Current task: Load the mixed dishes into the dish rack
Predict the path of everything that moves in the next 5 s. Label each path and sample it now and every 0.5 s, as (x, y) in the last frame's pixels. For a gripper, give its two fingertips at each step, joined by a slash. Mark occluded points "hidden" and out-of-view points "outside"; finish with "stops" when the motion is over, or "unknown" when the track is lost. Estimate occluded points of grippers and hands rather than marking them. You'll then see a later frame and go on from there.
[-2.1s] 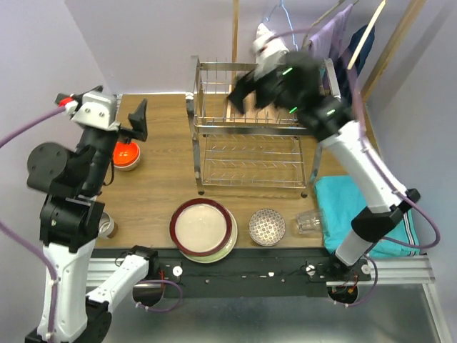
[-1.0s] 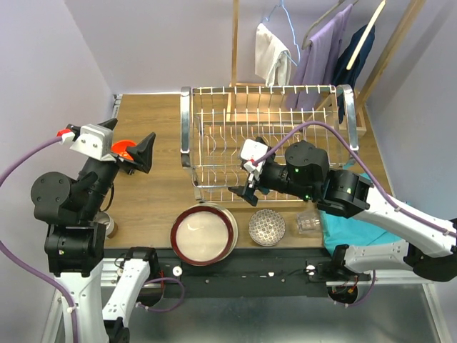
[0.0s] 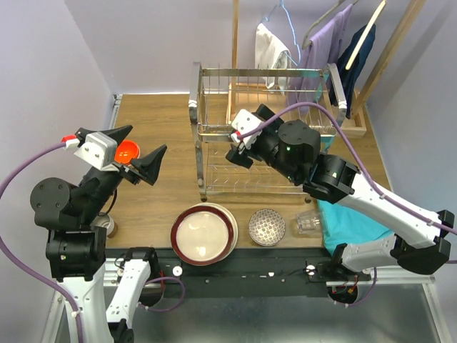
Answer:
clear drinking glass: (309, 222) (309, 222) hidden hidden (309, 222) (309, 222) (309, 224) hidden hidden (237, 179) (232, 162)
robot's left gripper: (133, 126)/(164, 142) (134, 126)/(165, 143) (138, 129)/(167, 145) (138, 133)/(167, 147) (138, 133)/(166, 146) (136, 133)/(164, 146) (134, 134)/(163, 145) (138, 131)/(166, 144) (137, 129)/(165, 142) (133, 135)/(161, 147) (131, 141)/(158, 150)
robot's right gripper: (232, 141)/(251, 114) (249, 145)/(265, 111) (296, 239)/(289, 211) (306, 248)/(296, 223) (303, 234)/(297, 210) (305, 238)/(299, 215) (309, 236)/(305, 217) (292, 211)/(292, 190) (252, 206)/(254, 185) (229, 190)/(236, 171) (223, 169)/(235, 154)

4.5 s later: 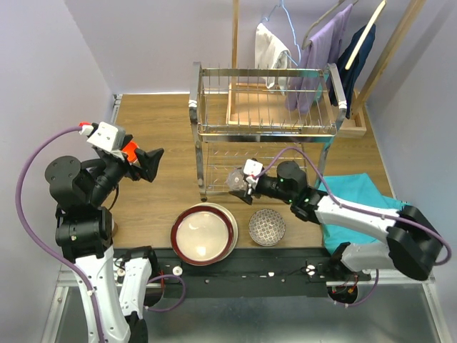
clear drinking glass: (237, 179) (232, 162) (226, 141) (226, 136) stops
robot's left gripper: (133, 135)/(161, 147) (131, 141)/(158, 150) (130, 146)/(157, 153) (133, 151)/(158, 158) (132, 152)/(159, 159) (127, 159)/(155, 166) (106, 211)/(131, 217) (102, 223)/(123, 229) (106, 225)/(113, 227) (113, 217)/(113, 217) (136, 211)/(136, 211)
robot's right gripper: (229, 190)/(236, 170) (223, 169)/(235, 154) (215, 147)/(227, 136) (212, 141)/(228, 129) (221, 143)/(238, 129) (234, 175)/(249, 158) (233, 209)/(242, 184) (237, 214)/(247, 190) (239, 216)/(248, 192) (230, 215)/(240, 192) (212, 210)/(223, 199)

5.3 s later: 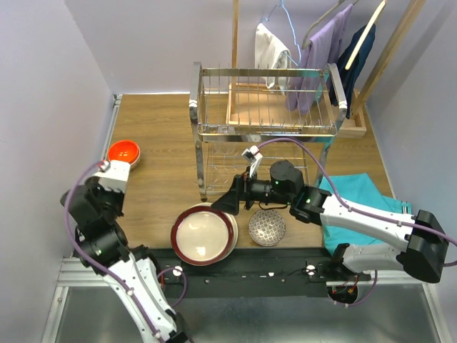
white cup with brown band: hidden hidden (125, 132) (142, 167) (167, 185) (175, 189) (179, 190) (182, 195) (183, 196) (184, 197) (186, 200)
robot's left gripper: (112, 190)/(112, 190) (77, 157)/(77, 157) (133, 138)/(133, 138) (149, 183)/(149, 183) (167, 201)/(167, 201) (176, 207)/(176, 207) (174, 202)/(174, 202) (181, 212)/(181, 212) (181, 209)/(181, 209) (181, 211)/(181, 211) (183, 215)/(183, 215)
robot's right gripper: (212, 204)/(223, 196) (218, 194)/(230, 188) (221, 185)/(234, 180) (211, 185)/(222, 182) (192, 180)/(203, 185) (183, 174)/(193, 184) (186, 181)/(196, 195) (175, 181)/(186, 197) (176, 182)/(187, 198) stops

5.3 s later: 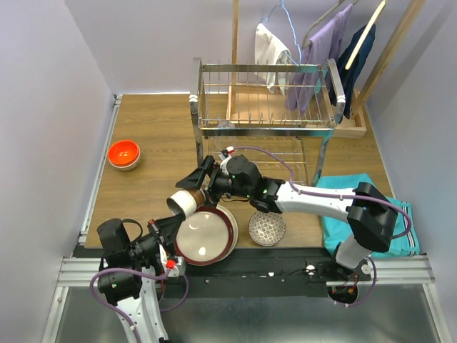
white cup with brown band: (186, 201) (184, 198) (180, 192) (194, 199) (216, 206) (230, 189) (243, 167) (251, 149) (249, 137) (245, 132) (245, 135)
robot's left gripper: (183, 217)/(183, 217) (182, 213)/(182, 213) (179, 206)/(179, 206) (173, 196)/(180, 213) (152, 183)/(166, 199) (147, 184)/(163, 200) (148, 189)/(164, 206) (150, 196)/(166, 213) (153, 201)/(168, 218) (153, 203)/(169, 220) (149, 196)/(169, 213)
robot's right gripper: (178, 184)/(189, 198) (178, 183)/(189, 197) (177, 181)/(186, 192) (181, 184)/(192, 187) (209, 204)/(222, 194) (220, 191)/(231, 173) (237, 169)/(250, 154) (245, 154)/(259, 142) (236, 138)/(251, 127) (234, 133)/(251, 122) (241, 141)/(260, 129)

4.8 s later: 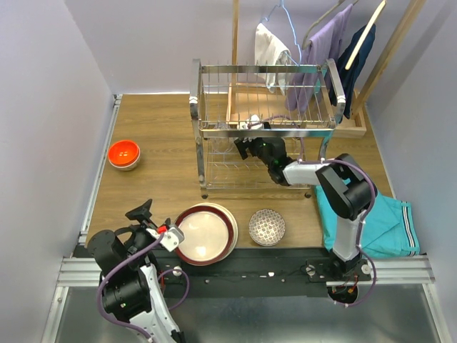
robot's left gripper: (153, 200)/(169, 217) (142, 194)/(165, 209) (142, 187)/(164, 203) (97, 155)/(123, 153) (99, 138)/(124, 136) (98, 84)/(121, 75) (171, 121)/(190, 137) (250, 158)/(259, 181) (267, 220)/(269, 242) (268, 232)/(269, 248) (274, 242)/(275, 249)
robot's right gripper: (239, 143)/(257, 131) (244, 154)/(263, 141) (240, 190)/(256, 174) (248, 202)/(263, 184) (269, 212)/(278, 185) (302, 175)/(320, 149) (352, 150)/(382, 136) (355, 145)/(387, 136) (357, 148)/(389, 140) (365, 146)/(400, 141) (363, 154)/(397, 149)

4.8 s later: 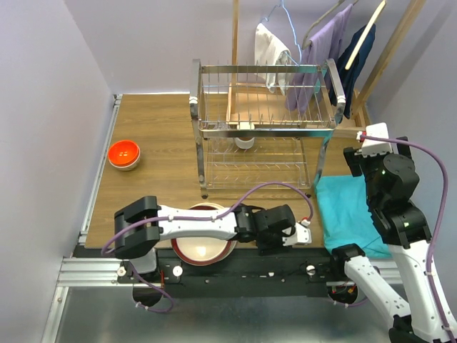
patterned bowl: hidden hidden (276, 204) (281, 189) (290, 175) (291, 176) (297, 171) (299, 167) (295, 166) stops
robot's left gripper: (271, 237)/(272, 252) (274, 243)/(274, 243) (271, 225)/(271, 225) (291, 199)/(291, 199) (288, 170)/(288, 170) (289, 172)/(289, 172) (297, 166)/(297, 166) (297, 154)/(297, 154) (291, 160)/(292, 160) (290, 165)/(293, 164) (291, 218)/(295, 221)
robot's right gripper: (363, 152)/(397, 146) (362, 157)/(396, 151) (362, 157)/(395, 152) (366, 150)/(398, 141) (374, 148)/(406, 140) (381, 153)/(415, 146) (382, 164)/(416, 160) (382, 169)/(416, 165) (382, 169)/(416, 166) (383, 170)/(418, 169) (380, 171)/(414, 170)

